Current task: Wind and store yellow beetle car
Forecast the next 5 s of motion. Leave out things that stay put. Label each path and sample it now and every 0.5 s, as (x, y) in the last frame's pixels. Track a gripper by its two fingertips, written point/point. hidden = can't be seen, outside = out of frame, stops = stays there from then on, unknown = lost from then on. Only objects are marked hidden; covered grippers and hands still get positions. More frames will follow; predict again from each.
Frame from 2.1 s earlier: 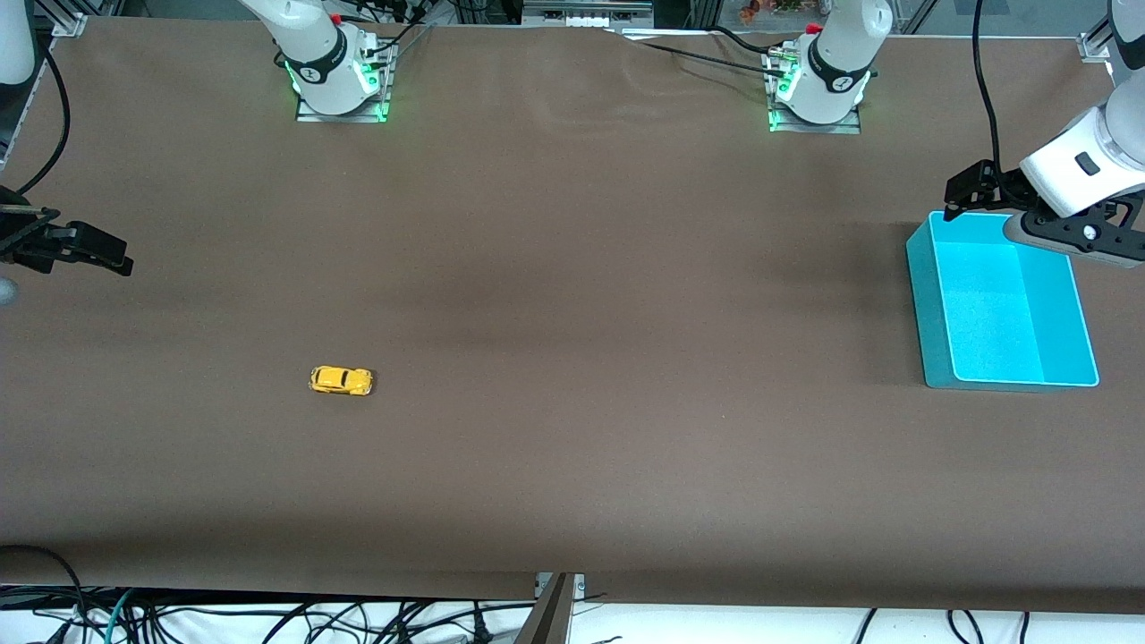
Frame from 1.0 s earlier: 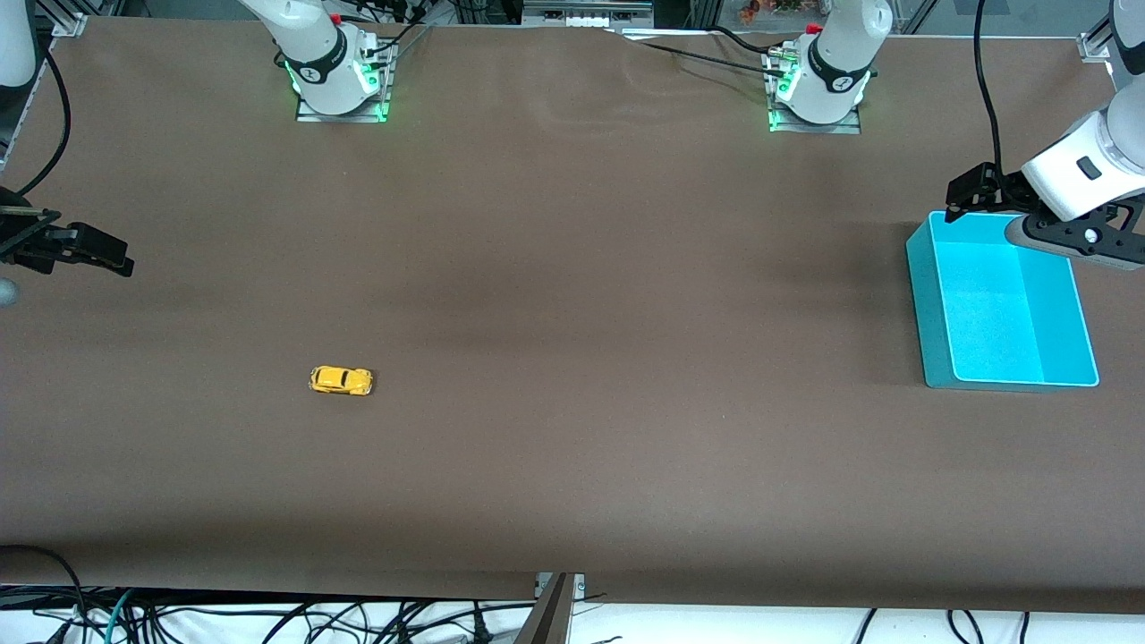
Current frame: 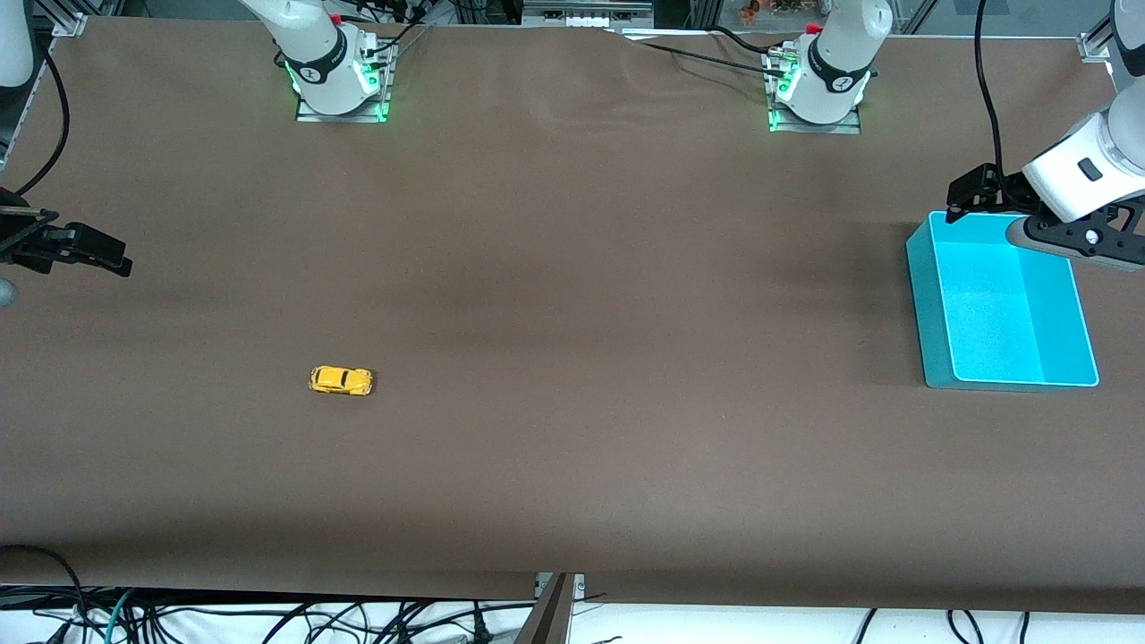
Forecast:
yellow beetle toy car: (342, 381) (342, 381) (342, 381) (342, 381) (342, 381) (342, 381) (342, 381) (342, 381) (342, 381) (349, 379) (364, 375)
robot's right gripper: (53, 267)/(125, 269) (53, 267)/(125, 270) (131, 274)/(199, 271) (218, 316)/(265, 278) (294, 376)/(316, 326) (317, 387)/(328, 338) (329, 388)/(337, 341) (325, 392)/(331, 346) (329, 392)/(334, 353) (332, 385)/(334, 365) (357, 382)/(358, 362)

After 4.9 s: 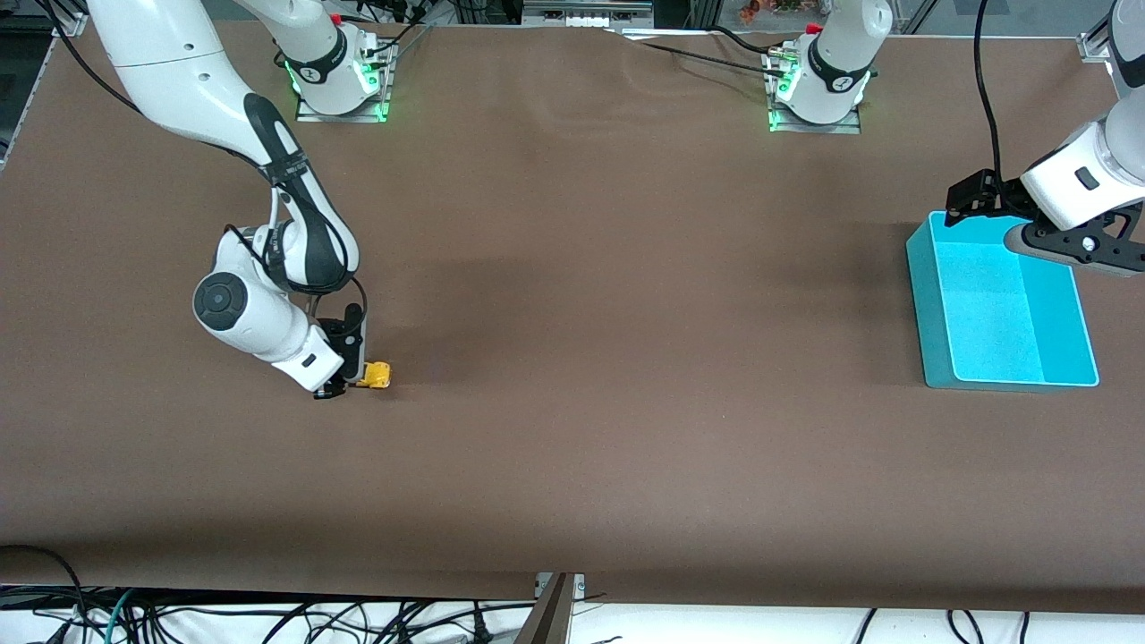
yellow beetle toy car: (360, 376) (380, 370) (369, 370) (340, 370) (306, 372) (283, 372) (292, 374) (450, 373) (712, 375) (856, 378) (889, 379)
robot's right gripper: (351, 383)/(352, 363) (371, 379)/(373, 359) (360, 379)/(360, 359) (330, 381)/(330, 361) (295, 383)/(295, 363) (271, 383)/(271, 364) (265, 388)/(267, 360) (249, 413)/(253, 365) (225, 410)/(247, 358) (203, 394)/(241, 347) (178, 385)/(226, 344)

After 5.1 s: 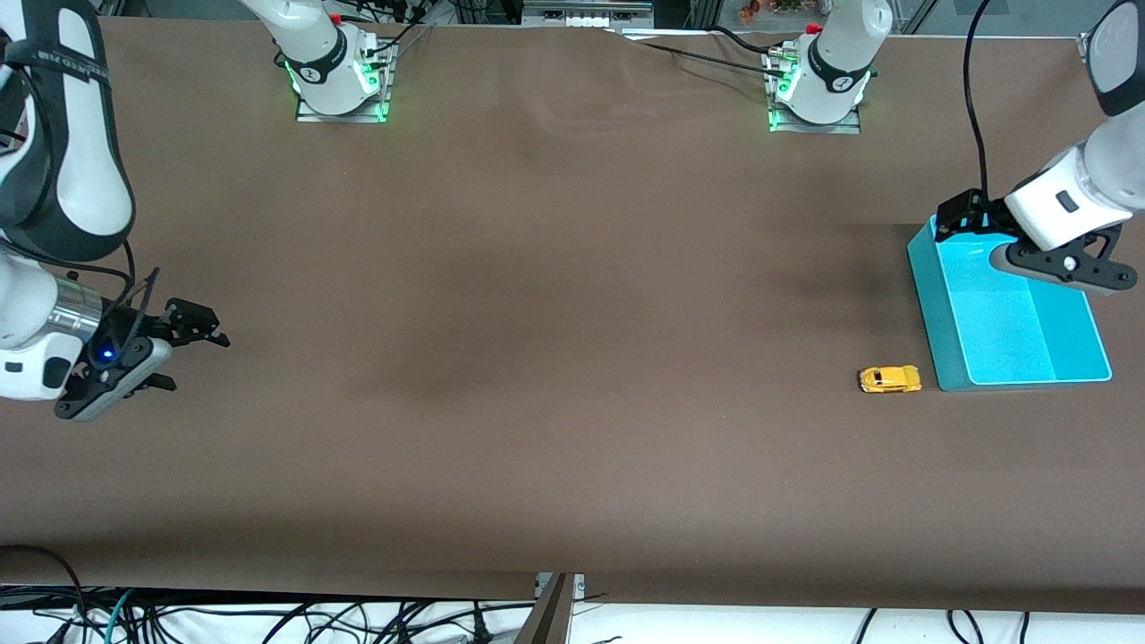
yellow beetle toy car: (889, 379) (889, 379) (889, 379) (889, 379) (889, 379) (889, 379) (890, 381) (895, 384) (922, 360) (977, 311) (1012, 274)
robot's left gripper: (941, 236)/(1007, 252) (914, 283)/(973, 298) (879, 318)/(931, 336) (868, 320)/(908, 354) (886, 347)/(905, 393) (890, 364)/(907, 410) (881, 362)/(898, 406) (883, 375)/(892, 399) (910, 352)/(920, 378) (967, 290)/(978, 317) (1018, 257)/(1024, 285)
robot's right gripper: (174, 381)/(223, 342) (132, 346)/(190, 315) (44, 338)/(119, 307) (32, 308)/(110, 287) (48, 262)/(122, 255) (56, 258)/(130, 253) (65, 251)/(136, 251) stops

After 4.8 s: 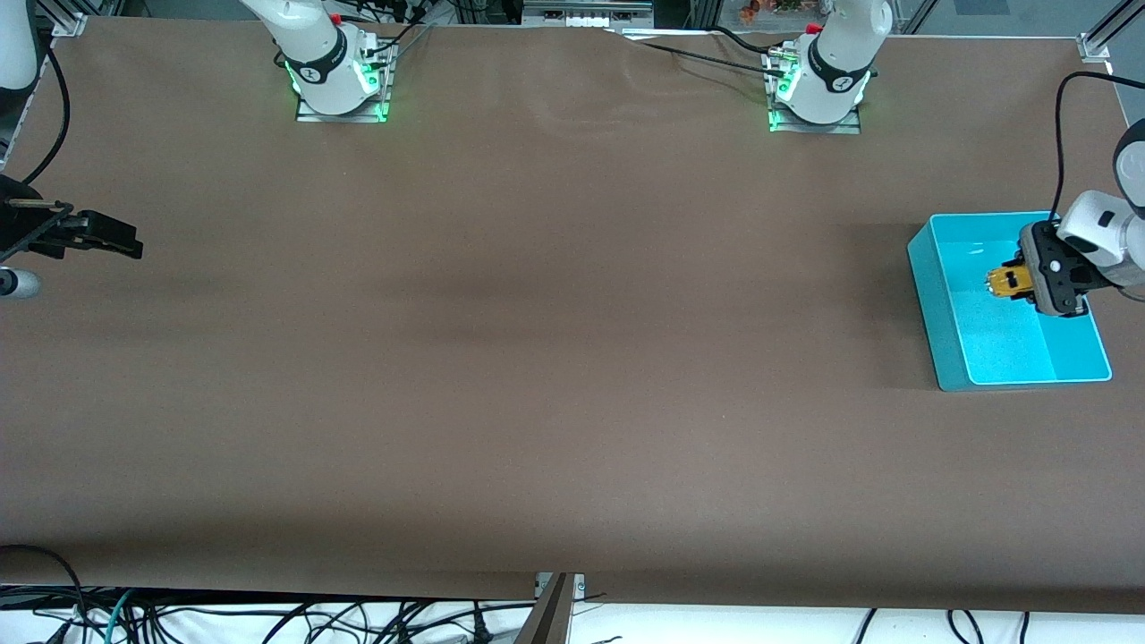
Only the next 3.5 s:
yellow beetle toy car: (1016, 281) (1003, 263) (977, 264) stops
robot's left gripper: (1010, 265)/(1018, 293) (996, 251)/(1001, 276) (964, 249)/(968, 272) (958, 252)/(966, 288) (996, 263)/(1013, 310) (990, 275)/(1028, 324) (974, 245)/(1035, 279) (958, 217)/(1027, 230)

